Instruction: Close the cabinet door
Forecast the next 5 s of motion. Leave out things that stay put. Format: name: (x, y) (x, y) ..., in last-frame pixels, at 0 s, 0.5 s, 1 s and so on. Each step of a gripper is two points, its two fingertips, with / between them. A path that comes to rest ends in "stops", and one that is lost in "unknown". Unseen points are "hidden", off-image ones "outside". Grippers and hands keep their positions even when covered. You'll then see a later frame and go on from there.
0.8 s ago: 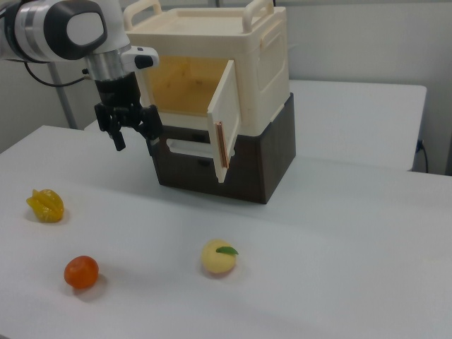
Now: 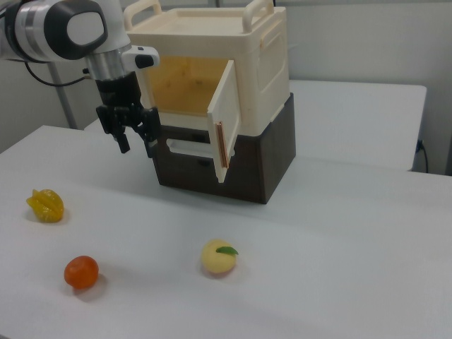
cream cabinet door with copper handle: (225, 119) (225, 119) (225, 119) (225, 119) (221, 118) (210, 117) (200, 116) (195, 108) (193, 97) (192, 89) (192, 89)
black robot gripper: (125, 152)/(151, 156) (138, 135)/(154, 137) (152, 117)/(158, 118) (186, 90)/(190, 89) (208, 75)/(212, 73) (204, 81)/(207, 80) (200, 88)/(203, 86) (197, 85)/(201, 84) (196, 79)/(199, 78) (188, 82)/(191, 81) (164, 106)/(167, 106)

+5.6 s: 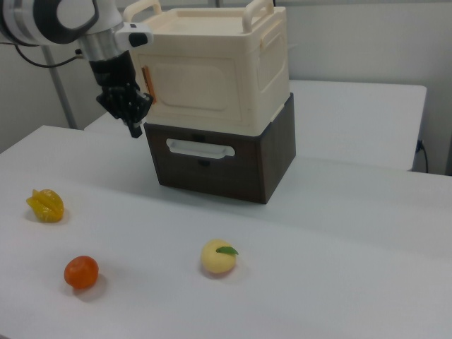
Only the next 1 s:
black robot gripper: (135, 136)/(138, 136) (124, 139)/(142, 141) (118, 140)/(143, 144)

